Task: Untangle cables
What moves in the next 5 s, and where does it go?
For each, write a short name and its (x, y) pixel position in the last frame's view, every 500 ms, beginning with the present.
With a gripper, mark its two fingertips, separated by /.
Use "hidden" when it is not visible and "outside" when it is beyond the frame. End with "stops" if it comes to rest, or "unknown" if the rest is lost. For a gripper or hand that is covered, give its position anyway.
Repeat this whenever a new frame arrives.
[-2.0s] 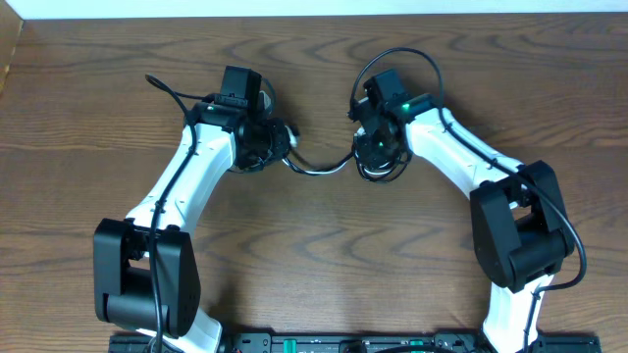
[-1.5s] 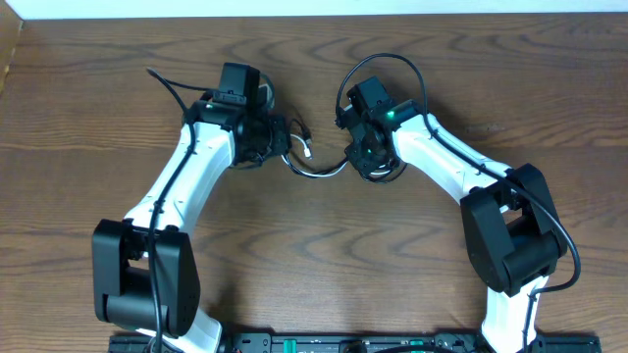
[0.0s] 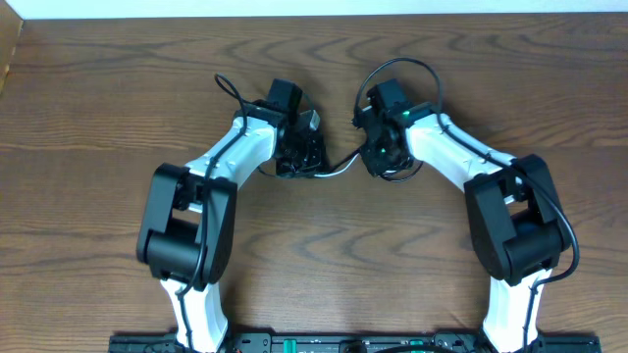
black cable: (353, 163) (363, 153) (380, 147) (411, 157) (385, 157) (371, 152) (372, 150) (374, 147) (380, 137) (376, 126) (372, 114)
white cable: (352, 164) (366, 152) (387, 144) (422, 148) (398, 148) (387, 139) (388, 139) (390, 138) (394, 130) (385, 126) (376, 121)
robot's left gripper: (324, 170)/(328, 170) (323, 177)/(327, 176) (323, 177)/(327, 176) (323, 177)/(326, 175) (325, 145)/(339, 142) (355, 134)/(381, 127) (383, 139)/(399, 129) (400, 137)/(411, 129) (393, 117)/(394, 116) (335, 128)/(337, 128) (300, 114)/(301, 114)
robot's right gripper: (373, 162)/(373, 162) (370, 151)/(370, 151) (417, 105)/(417, 105) (479, 103)/(479, 103) (420, 105)/(420, 105) (405, 93)/(405, 93) (404, 93)/(404, 93) (404, 93)/(404, 93) (408, 99)/(408, 99) (425, 106)/(425, 106) (464, 122)/(464, 122)

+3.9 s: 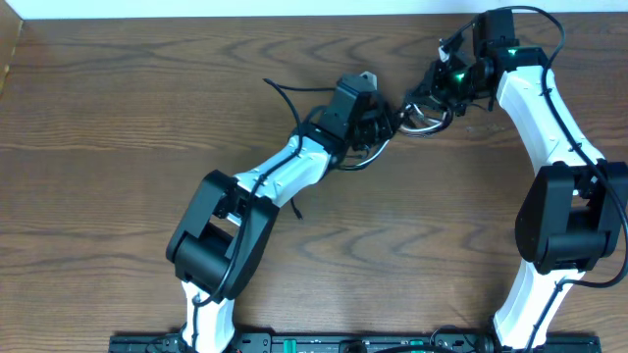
black cable: (381, 139) (377, 128) (372, 117) (369, 111) (367, 112) (367, 112) (365, 109) (346, 111) (339, 111) (336, 111) (336, 96)
white cable: (395, 131) (386, 126) (377, 122) (370, 119) (368, 120) (368, 120) (366, 117) (348, 121) (340, 123) (337, 124) (342, 104)
robot's left gripper: (399, 119)/(400, 119) (341, 126)/(343, 126) (309, 115)/(310, 115) (286, 134)/(319, 132) (308, 117)/(338, 122) (323, 122)/(341, 127) (331, 125)/(332, 125) (333, 112)/(334, 112) (336, 111)/(338, 112) (328, 94)/(329, 94) (328, 56)/(329, 56)
robot's right gripper: (407, 98)/(407, 98) (415, 101)/(415, 101) (468, 124)/(468, 124) (431, 122)/(436, 123) (427, 121)/(434, 123) (422, 120)/(429, 122) (391, 117)/(401, 118) (367, 111)/(375, 111) (346, 114)/(354, 114) (342, 131)/(350, 133) (350, 128)/(357, 130)

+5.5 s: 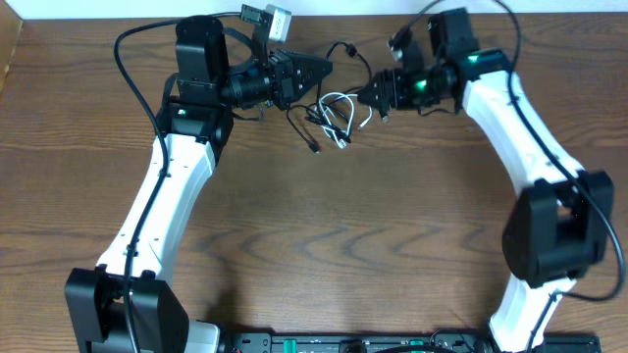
black cable: (335, 101) (343, 106) (351, 110) (357, 113) (358, 109) (359, 106) (369, 126) (375, 130) (378, 122) (381, 114) (384, 115)
white cable: (342, 112) (355, 111) (367, 110) (380, 109) (396, 108) (406, 114) (403, 121) (403, 117) (408, 107) (412, 96) (415, 98)
robot's left gripper: (328, 63)/(329, 64) (328, 64)/(329, 65) (284, 100)/(286, 99) (263, 123)/(265, 123) (248, 128)/(249, 127) (233, 130)/(237, 129) (250, 120)/(280, 120) (311, 121)/(340, 123) (320, 113)/(348, 116) (350, 97)/(375, 106) (385, 115)/(410, 132)
robot's right gripper: (358, 96)/(378, 97) (341, 111)/(352, 110) (401, 115)/(401, 115) (442, 118)/(442, 118) (477, 113)/(477, 113) (480, 103)/(480, 103) (421, 105)/(421, 105) (411, 83)/(411, 83) (417, 47)/(417, 47) (417, 54)/(417, 54) (417, 57)/(417, 57)

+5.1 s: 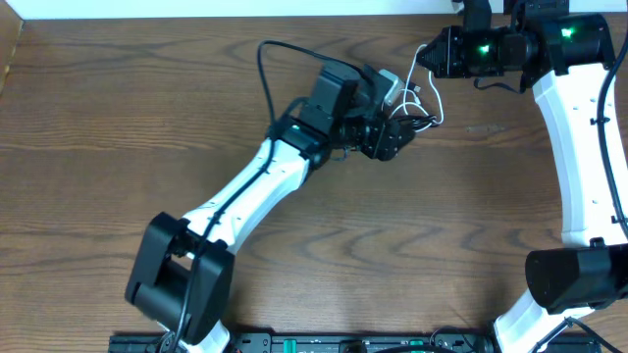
black cable: (385, 115) (385, 115) (390, 117) (394, 121) (394, 119) (372, 119) (328, 118) (316, 119) stops
white cable: (415, 98) (416, 98) (424, 100) (430, 109) (428, 109) (414, 107) (400, 100) (410, 114) (406, 126) (366, 126) (359, 126)
robot's left gripper: (389, 116)/(414, 134) (382, 115)/(406, 130) (385, 122)/(394, 127) (379, 116)/(400, 129) (383, 132)/(406, 147) (381, 146)/(382, 147) (296, 134)/(298, 134) (277, 131)/(278, 131) (263, 130)/(265, 130) (265, 132)/(284, 133) (288, 121)/(321, 125)
robot's right gripper: (417, 58)/(417, 58) (417, 60)/(417, 60) (438, 59)/(438, 59) (438, 71)/(438, 71) (434, 73)/(434, 73) (440, 72)/(440, 72) (492, 74)/(492, 74) (526, 114)/(526, 114) (571, 128)/(571, 128) (495, 101)/(512, 108) (413, 82)/(429, 86)

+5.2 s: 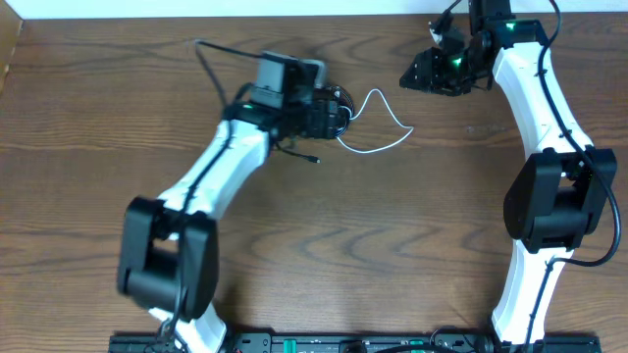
black cable: (314, 118) (314, 118) (314, 118) (308, 117) (303, 116) (300, 116) (298, 118) (299, 109) (308, 112) (317, 114) (325, 116)
white cable: (360, 126) (360, 126) (360, 126) (359, 126) (358, 126) (358, 127) (357, 128) (343, 102) (332, 86) (335, 84) (339, 82)
robot's left gripper: (314, 111)/(346, 118) (331, 97)/(358, 109) (331, 102)/(344, 110) (332, 108)/(342, 114) (329, 101)/(339, 108) (330, 107)/(336, 110) (327, 114)/(328, 115) (338, 90)/(340, 90) (342, 65)/(344, 65) (343, 62)/(344, 62) (306, 38)/(308, 38)
robot's right gripper: (402, 82)/(419, 87) (425, 88)/(442, 94) (427, 91)/(444, 98) (428, 92)/(445, 98) (428, 92)/(445, 98) (428, 92)/(445, 98) (417, 89)/(432, 93) (386, 86)/(400, 89) (350, 82)/(366, 85) (348, 80)/(367, 87) (358, 103)/(374, 110)

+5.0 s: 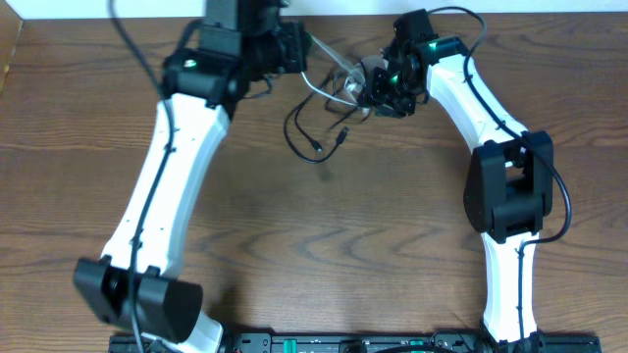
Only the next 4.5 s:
black cable: (326, 116) (286, 118) (299, 139) (322, 136) (320, 134) (315, 135) (310, 136) (307, 133) (320, 131) (352, 141)
white cable: (339, 82) (273, 85) (296, 98) (320, 95) (314, 94) (307, 94) (305, 95) (305, 91) (305, 76) (298, 69)
robot's left gripper: (302, 36)/(303, 35) (252, 13)/(254, 13) (308, 31)/(309, 31) (311, 28)/(313, 29) (310, 18)/(311, 19) (310, 17)/(312, 18) (311, 18)/(312, 19) (311, 17)/(312, 18) (308, 2)/(310, 3) outside
robot's right gripper: (359, 104)/(375, 111) (371, 99)/(388, 107) (339, 97)/(352, 99) (339, 89)/(352, 89) (336, 85)/(350, 83) (313, 95)/(328, 95) (315, 108)/(331, 110) (291, 108)/(310, 108) (314, 109)/(333, 115) (342, 113)/(360, 120)

